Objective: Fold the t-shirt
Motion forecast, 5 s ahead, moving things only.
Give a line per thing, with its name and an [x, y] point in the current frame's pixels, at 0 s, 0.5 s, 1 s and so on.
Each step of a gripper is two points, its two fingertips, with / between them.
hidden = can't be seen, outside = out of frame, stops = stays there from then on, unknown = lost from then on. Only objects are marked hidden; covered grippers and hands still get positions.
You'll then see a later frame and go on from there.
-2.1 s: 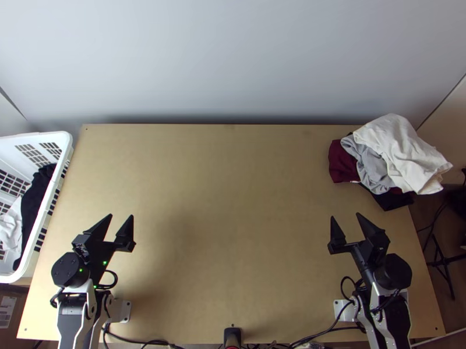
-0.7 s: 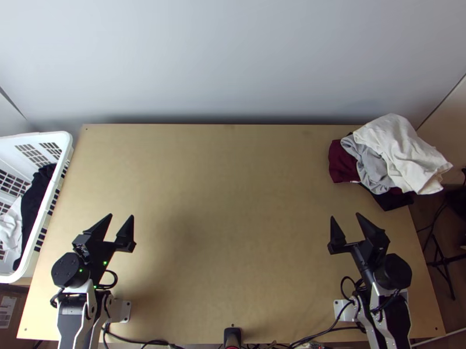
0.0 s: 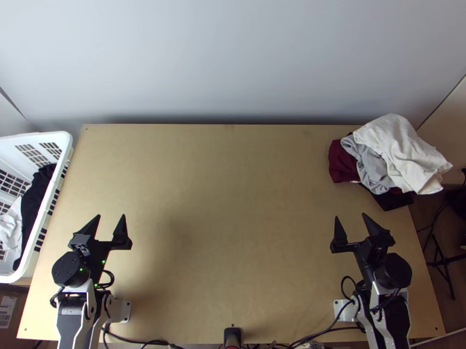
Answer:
robot's left gripper: [103, 217]/[129, 217] [95, 208]/[121, 207] [89, 182]/[116, 182] [84, 150]/[112, 147] [92, 129]/[119, 126] [97, 123]/[122, 120] [70, 128]/[95, 123] [25, 148]/[50, 138] [9, 161]/[32, 150] [12, 167]/[33, 156] [22, 174]/[41, 164]
robot's right gripper: [333, 217]/[362, 213] [343, 204]/[373, 202] [350, 166]/[384, 163] [330, 135]/[362, 132] [316, 125]/[346, 122] [312, 118]/[340, 116] [303, 121]/[331, 118] [286, 136]/[313, 131] [280, 149]/[306, 142] [276, 155]/[301, 147] [275, 156]/[300, 148]

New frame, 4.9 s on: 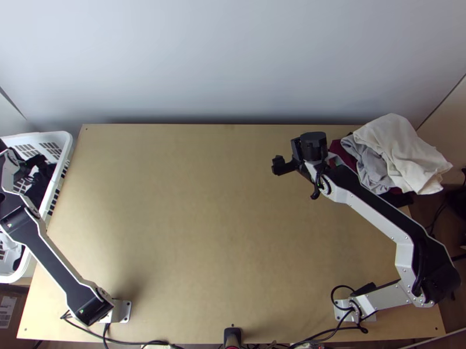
black t-shirt: [34, 205] [34, 205] [34, 205] [35, 205] [34, 201] [24, 182] [19, 155] [25, 128] [70, 143] [124, 170] [166, 189]
robot's left gripper: [20, 173]/[40, 163] [27, 178]/[46, 168] [32, 180]/[51, 172] [47, 176]/[59, 171] [38, 168]/[38, 168] [6, 146]/[6, 146] outside outside [37, 59]/[37, 59] [127, 128]/[127, 128] [179, 200]/[179, 200]
robot's right gripper: [275, 156]/[300, 148] [276, 159]/[300, 150] [269, 158]/[294, 148] [267, 160]/[290, 149] [263, 162]/[286, 151] [259, 160]/[282, 149] [261, 158]/[285, 147] [257, 164]/[281, 153] [266, 159]/[291, 150] [280, 152]/[306, 145] [295, 142]/[322, 140]

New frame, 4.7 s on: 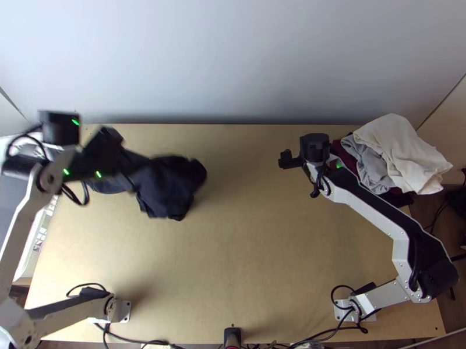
black t-shirt: [146, 180] [179, 195] [213, 210] [246, 225] stops
robot's left gripper: [151, 162]/[151, 162] [199, 223]/[199, 223] [253, 220]/[253, 220] [294, 208]/[294, 208] [278, 182]/[284, 186] [215, 170]/[232, 178] [159, 168]/[177, 172] [122, 179]/[142, 178] [112, 192]/[132, 190] [119, 211]/[138, 212] [127, 228]/[145, 233]
robot's right gripper: [286, 149]/[312, 144] [301, 139]/[328, 138] [308, 138]/[335, 140] [317, 141]/[343, 144] [328, 144]/[354, 150] [324, 147]/[350, 151] [271, 171]/[295, 163] [232, 206]/[252, 189] [209, 221]/[226, 203] [199, 236]/[215, 216] [204, 227]/[207, 224]

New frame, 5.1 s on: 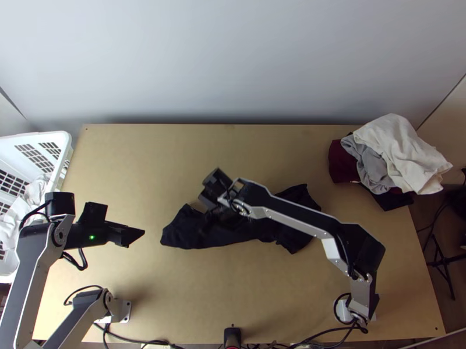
black t-shirt: [248, 222] [234, 196] [223, 149] [234, 129] [246, 138] [248, 141] [251, 144] [243, 162] [226, 169] [228, 165] [232, 137]
robot's left gripper: [127, 229]/[145, 234] [126, 229]/[144, 234] [125, 228]/[142, 231] [173, 220]/[189, 228] [217, 202]/[235, 207] [228, 201]/[245, 207] [209, 184]/[209, 184] [142, 172]/[142, 172] [123, 157]/[123, 157] [117, 139]/[117, 139] [75, 105]/[76, 105]
robot's right gripper: [203, 219]/[204, 218] [187, 146]/[187, 146] [215, 59]/[215, 59] [243, 42]/[243, 42] [244, 63]/[244, 63] [249, 66]/[249, 66] [266, 69]/[266, 69] [288, 113]/[288, 113] [274, 154]/[274, 154] [291, 138]/[291, 138] [343, 77]/[343, 77]

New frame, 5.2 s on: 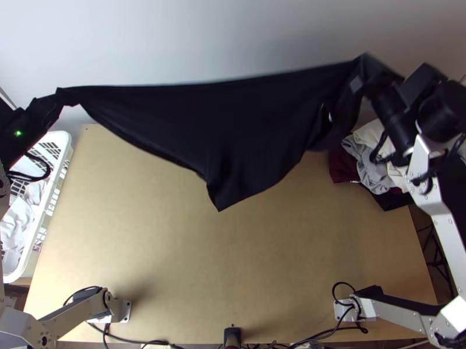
black t-shirt: [234, 124] [255, 108] [246, 107] [237, 117] [187, 183] [189, 183] [191, 186] [193, 189] [194, 191] stops
robot's left gripper: [66, 94]/[66, 94] [87, 95]/[87, 95] [89, 93]/[89, 93] [85, 93]/[85, 93] [89, 93]/[89, 93] [93, 92]/[93, 92] [95, 95]/[95, 95] [97, 108]/[97, 108] [123, 156]/[123, 156] [131, 181]/[131, 181] [132, 183]/[132, 183]
robot's right gripper: [362, 52]/[362, 52] [376, 9]/[376, 9] [357, 27]/[357, 27] [327, 87]/[327, 87] [271, 205]/[295, 190] [265, 248]/[284, 232] [257, 243]/[275, 231] [270, 192]/[289, 189] [264, 171]/[283, 172] [262, 176]/[280, 177] [266, 178]/[270, 178]

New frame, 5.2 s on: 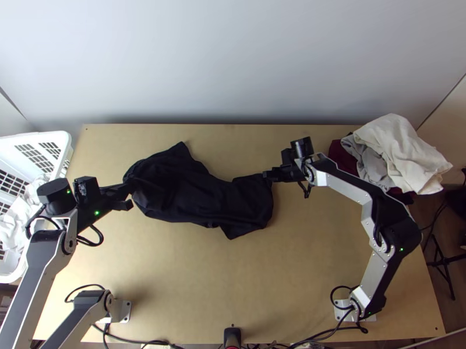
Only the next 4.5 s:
black t-shirt: [197, 192] [198, 184] [204, 187] [213, 197] [211, 201] [211, 201] [211, 192] [221, 173] [239, 177] [243, 198]
robot's left gripper: [132, 184]/[132, 184] [138, 212]/[156, 219] [135, 212]/[155, 219] [129, 180]/[149, 180] [163, 169]/[180, 167] [174, 167]/[189, 167] [167, 142]/[167, 142] [125, 116]/[125, 116] [148, 198]/[151, 199] [164, 242]/[180, 252]
robot's right gripper: [268, 176]/[268, 176] [271, 129]/[271, 129] [265, 96]/[266, 96] [272, 149]/[272, 149] [275, 172]/[275, 172] [279, 175]/[279, 175] [281, 171]/[281, 171] [306, 124]/[306, 124] [329, 92]/[329, 92] [319, 97]/[319, 97]

